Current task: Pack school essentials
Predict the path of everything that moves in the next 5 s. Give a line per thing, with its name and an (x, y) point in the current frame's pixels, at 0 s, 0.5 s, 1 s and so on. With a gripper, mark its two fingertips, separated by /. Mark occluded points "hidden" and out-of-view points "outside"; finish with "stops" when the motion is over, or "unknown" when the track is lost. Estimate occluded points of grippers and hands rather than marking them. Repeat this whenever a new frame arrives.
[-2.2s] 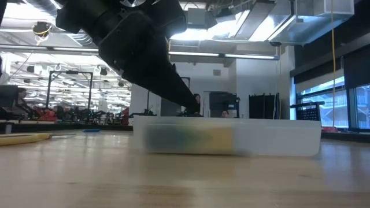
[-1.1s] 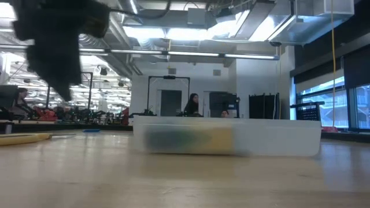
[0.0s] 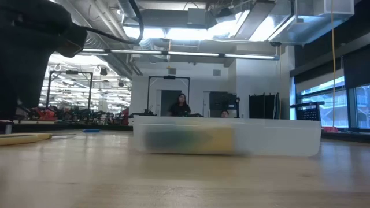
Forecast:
yellow-handled scissors: (28, 138) (28, 138) (28, 138) (28, 138) (26, 138) (22, 139) stops
robot's left gripper: (13, 115)/(36, 106) (5, 125)/(34, 121) (14, 125)/(43, 120) (10, 137)/(38, 138) (7, 138)/(40, 137) outside/(23, 136) outside/(14, 135) outside outside outside outside

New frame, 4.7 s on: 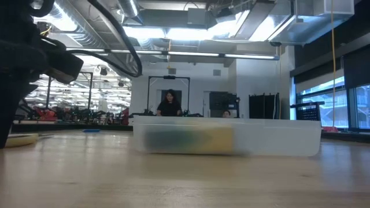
yellow-handled scissors: (18, 140) (23, 139) (31, 132) (53, 105) (81, 69) (136, 68) (181, 70) (188, 88) (194, 103) (196, 107) (195, 108)
robot's left gripper: outside outside (11, 133)/(11, 133) (27, 113)/(26, 113) (57, 62)/(55, 61) (99, 57)/(97, 56) (136, 84)/(134, 84) (157, 102)/(155, 102) (153, 104)/(151, 104) (151, 110)/(149, 110) (150, 110)/(149, 110)

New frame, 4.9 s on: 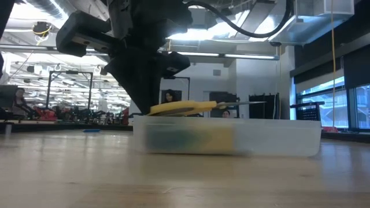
yellow-handled scissors: (195, 107) (192, 112) (189, 116) stops
robot's left gripper: (150, 110)/(148, 110) (150, 111)/(147, 111) (154, 112)/(143, 111) (158, 104)/(145, 101) (153, 70)/(141, 62) (108, 43)/(97, 33) outside outside outside outside outside

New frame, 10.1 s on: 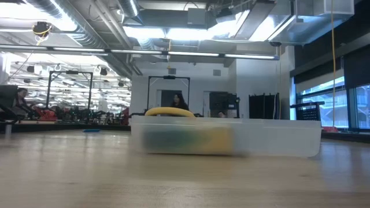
pink stapler: hidden hidden hidden hidden (307, 60) (288, 85) (269, 111) (265, 122) (268, 136) (272, 143) (272, 143)
robot's right gripper: outside outside outside outside (289, 69)/(259, 72) (265, 98)/(242, 94) (269, 121)/(248, 114) (268, 125)/(245, 118) (273, 125)/(246, 118) (257, 87)/(235, 90) (230, 41)/(214, 43)

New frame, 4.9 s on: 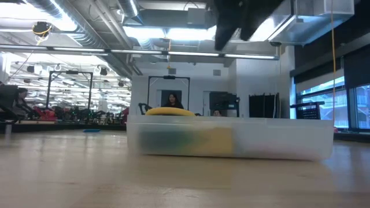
robot's left gripper: outside outside outside (83, 11)/(80, 3) (80, 18)/(77, 11) (82, 18)/(79, 12) (87, 20)/(86, 14) (91, 25)/(92, 21) stops
robot's right gripper: (241, 42)/(218, 52) (214, 46)/(203, 49) (195, 53)/(189, 56) (184, 63)/(185, 68) (181, 69)/(184, 75) (183, 92)/(183, 94) (194, 115)/(194, 115) (196, 127)/(195, 125) (198, 128)/(197, 127) (199, 132)/(196, 131) (198, 134)/(196, 133)

